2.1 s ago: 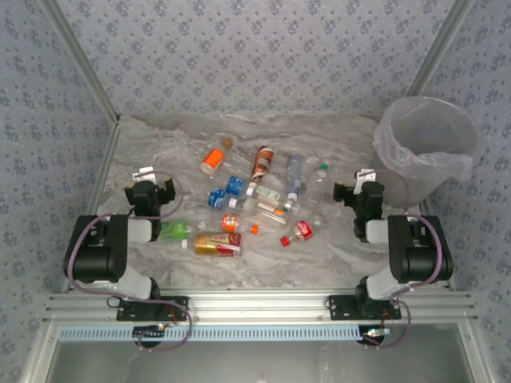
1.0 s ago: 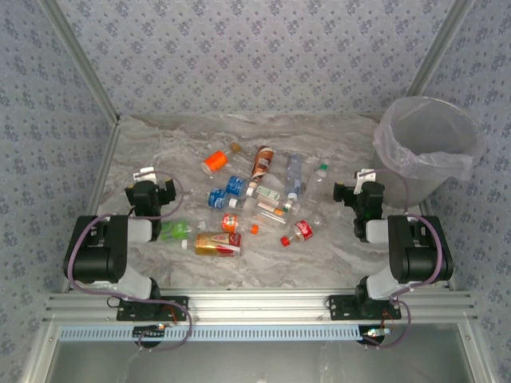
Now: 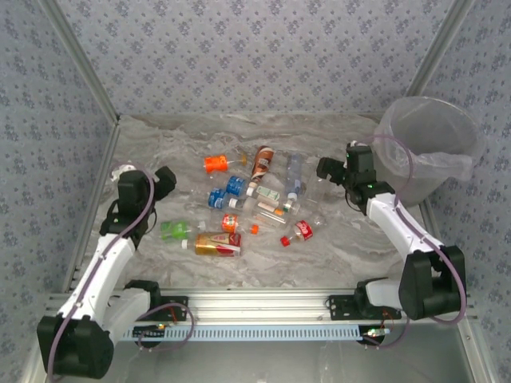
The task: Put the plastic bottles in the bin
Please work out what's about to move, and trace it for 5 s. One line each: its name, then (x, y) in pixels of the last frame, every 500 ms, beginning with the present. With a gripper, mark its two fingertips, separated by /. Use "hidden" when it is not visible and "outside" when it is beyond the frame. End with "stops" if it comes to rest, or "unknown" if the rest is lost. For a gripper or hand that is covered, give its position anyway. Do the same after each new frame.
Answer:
clear bottle with green cap: (317, 184) (316, 184) (318, 180) (321, 174) (356, 152) (398, 127) (432, 107) hidden hidden hidden hidden
robot's left gripper: (142, 189)/(165, 172) (150, 209)/(171, 192) (150, 210)/(171, 192) (151, 215)/(172, 197) (151, 214)/(172, 195) (150, 213)/(170, 194) (145, 222)/(165, 201) (144, 224)/(163, 202) (137, 241)/(155, 216) (152, 238)/(157, 209) (165, 239)/(166, 211)
robot's right gripper: (324, 164)/(351, 172) (311, 175)/(336, 185) (309, 184)/(329, 191) (313, 177)/(328, 181) (337, 127)/(355, 130) (420, 99)/(440, 105) (418, 116)/(438, 123) (398, 121)/(420, 129) (395, 105)/(426, 117) (320, 148)/(350, 145) (303, 158)/(333, 149)

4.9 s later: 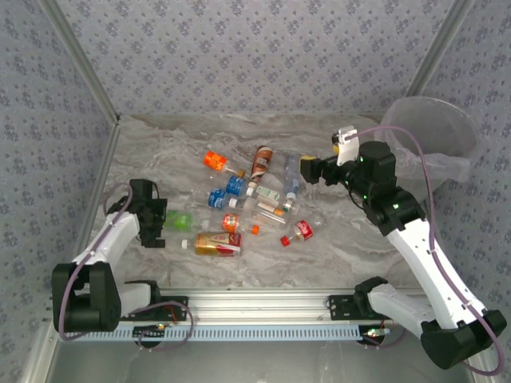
bottle with bright green label: (182, 221) (185, 220) (175, 209) (187, 196) (206, 184) (223, 174) (251, 165) (326, 130) hidden hidden hidden
grey bin with plastic liner: (424, 150) (424, 150) (424, 150) (424, 150) (424, 150) (424, 150) (424, 150) (423, 150) (420, 151) (417, 153) (409, 156)
robot's left gripper: (162, 239)/(163, 211) (169, 229)/(170, 210) (158, 217)/(160, 202) (178, 172)/(187, 161) (206, 156)/(216, 150) (209, 156)/(218, 151) (196, 163)/(217, 152) (164, 187)/(189, 172) (157, 200)/(179, 182) (159, 212)/(181, 193) (161, 220)/(183, 201)
robot's right gripper: (304, 158)/(333, 149) (300, 164)/(329, 153) (284, 173)/(311, 158) (237, 197)/(254, 175) (212, 192)/(228, 175) (210, 190)/(220, 180) (237, 187)/(250, 179) (342, 132)/(362, 130) (415, 130)/(436, 135) (403, 141)/(425, 148) (381, 132)/(408, 141)

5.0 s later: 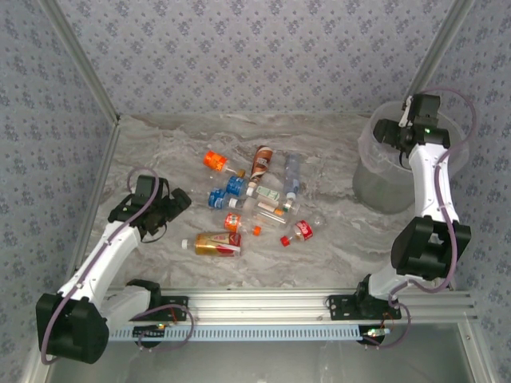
gold and red bottle: (214, 244) (214, 244) (214, 244) (215, 245) (216, 246) (216, 247) (218, 257) (219, 213) (218, 188) (221, 188) (228, 185)
robot's left gripper: (161, 220)/(183, 201) (161, 226)/(183, 206) (170, 241)/(189, 218) (179, 261)/(195, 235) (189, 262)/(197, 234) (192, 264)/(198, 238) (193, 259)/(195, 250) (193, 200)/(197, 192) (205, 160)/(212, 157) (212, 160)/(219, 157) (207, 159)/(226, 153)
robot's right gripper: (380, 133)/(408, 141) (373, 119)/(409, 126) (311, 148)/(343, 142) (270, 188)/(293, 167) (266, 195)/(289, 174) (269, 190)/(292, 170) (269, 191)/(293, 171) (261, 192)/(283, 176) (226, 201)/(243, 185) (210, 205)/(225, 191) (216, 202)/(229, 191)

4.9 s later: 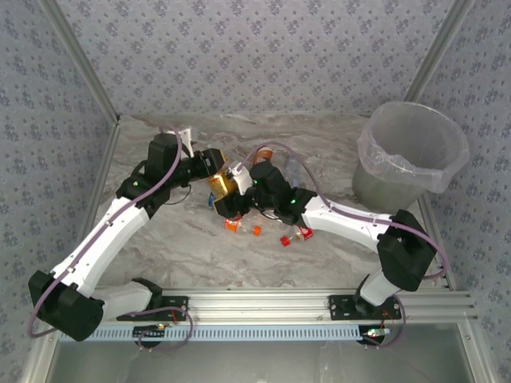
gold and red bottle: (224, 188) (245, 177) (298, 144) (380, 103) (416, 113) (405, 128) (396, 148) (391, 161) stops
robot's left gripper: (211, 160)/(222, 156) (194, 151)/(217, 141) (156, 173)/(181, 158) (151, 182)/(175, 166) (152, 185)/(176, 168) (152, 187)/(176, 170) (152, 187)/(176, 170) (150, 191)/(173, 174) (150, 191)/(173, 174) (153, 193)/(177, 177) (154, 194)/(178, 178)
robot's right gripper: (215, 202)/(227, 191) (237, 191)/(250, 180) (288, 154)/(306, 146) (365, 113)/(389, 112) (402, 121)/(425, 126) (389, 148)/(410, 154) (383, 142)/(409, 149) (368, 125)/(404, 128) (333, 157)/(360, 170) (313, 195)/(334, 216) (304, 213)/(318, 236)

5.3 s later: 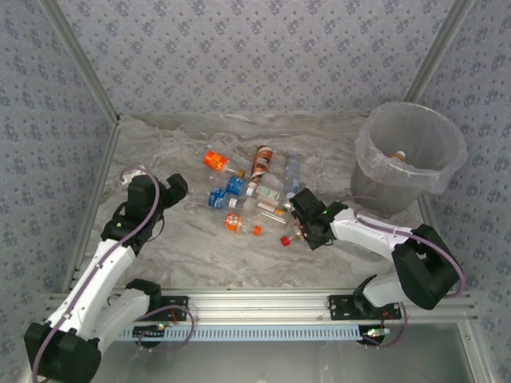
gold and red bottle: (391, 164) (391, 164) (391, 164) (391, 164) hidden hidden (401, 158) stops
cola bottle with red cap: (303, 229) (305, 229) (308, 230) (313, 202) (348, 174) (390, 145) (413, 136) (414, 124) (407, 125) (369, 172) hidden
grey bin with plastic liner: (407, 156) (407, 156) (407, 156) (407, 156) (407, 156) (407, 156) (414, 148) (415, 146) (415, 146) (404, 148) (404, 148)
robot's right gripper: (300, 217)/(312, 238) (303, 224)/(311, 239) (305, 221)/(315, 235) (302, 192)/(317, 200) (345, 143)/(364, 148) (383, 129)/(403, 135) (409, 124)/(427, 132) (405, 109)/(420, 119) (393, 122)/(409, 132) (370, 123)/(389, 135) (339, 118)/(371, 123)

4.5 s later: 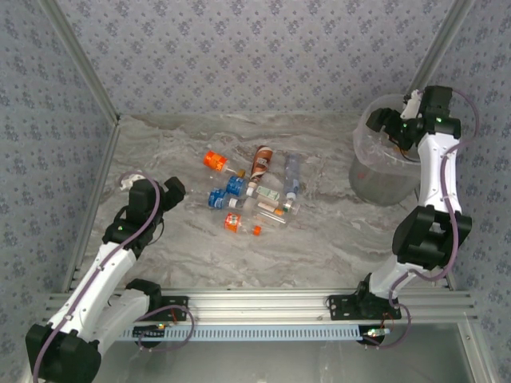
cola bottle with red cap: (369, 172) hidden hidden hidden hidden hidden hidden hidden hidden (378, 177) (378, 177)
pale blue bottle with white cap: (292, 176) (292, 176) (292, 176) (293, 176) (296, 177) (302, 166) (312, 144) hidden hidden hidden hidden
robot's left gripper: (150, 200)/(174, 183) (151, 200)/(174, 183) (152, 201)/(175, 184) (152, 203)/(175, 185) (156, 203)/(179, 186) (161, 200)/(184, 184) (161, 197)/(185, 181) (162, 197)/(185, 182) (162, 200)/(185, 184) (163, 202)/(185, 186) (164, 206)/(186, 189)
robot's right gripper: (370, 123)/(388, 136) (341, 118)/(372, 123) (285, 155)/(313, 153) (285, 167)/(305, 166) (286, 176)/(302, 176) (293, 162)/(306, 162) (299, 138)/(313, 137) (346, 105)/(361, 106) (409, 100)/(426, 103) (416, 121)/(438, 120) (398, 117)/(432, 114)

